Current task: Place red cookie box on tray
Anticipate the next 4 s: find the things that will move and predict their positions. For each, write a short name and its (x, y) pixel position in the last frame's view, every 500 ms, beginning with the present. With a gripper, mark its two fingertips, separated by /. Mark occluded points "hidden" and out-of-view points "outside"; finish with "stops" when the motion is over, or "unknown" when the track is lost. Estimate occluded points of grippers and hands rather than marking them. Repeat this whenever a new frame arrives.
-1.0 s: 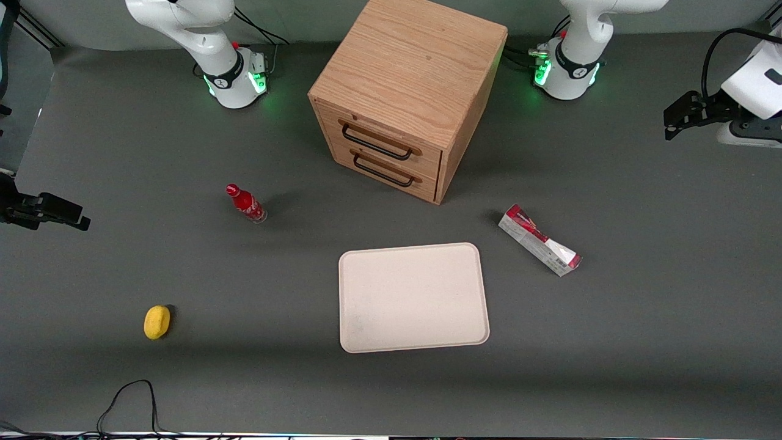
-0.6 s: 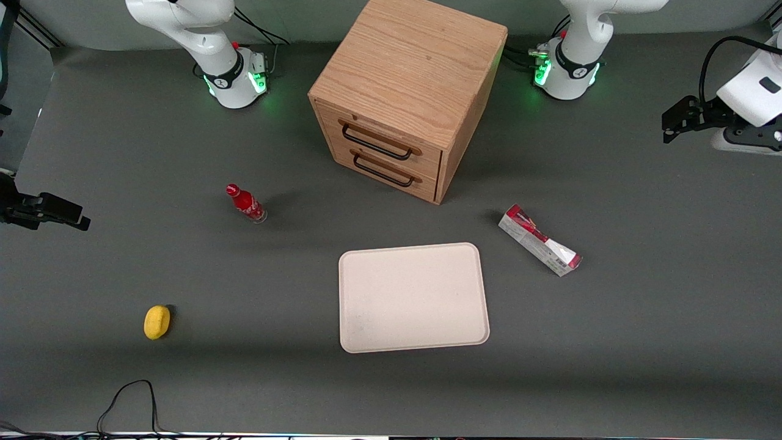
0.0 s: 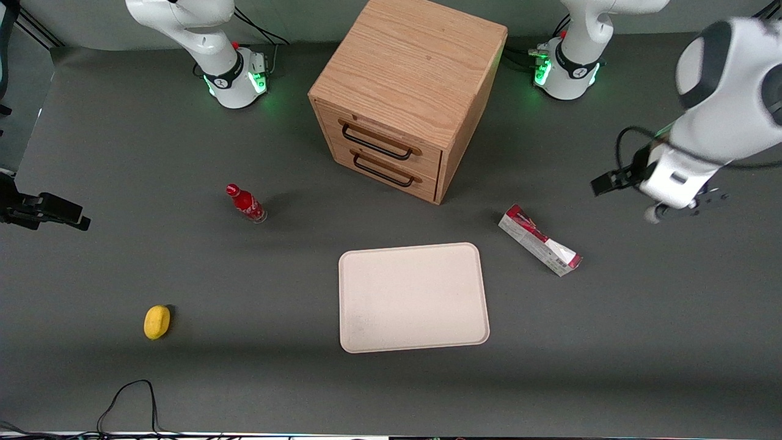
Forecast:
red and white cookie box: (539, 241) (539, 241) (539, 241) (547, 242) (544, 241) (506, 252) (470, 273) (466, 282) (463, 290)
right gripper: (593, 183)/(596, 194) (551, 247)/(557, 255) (542, 257)/(554, 246) (548, 256)/(562, 246) (543, 255)/(559, 248) (502, 267)/(517, 264) (463, 285)/(478, 284) (461, 287)/(476, 286) (458, 290)/(474, 288)

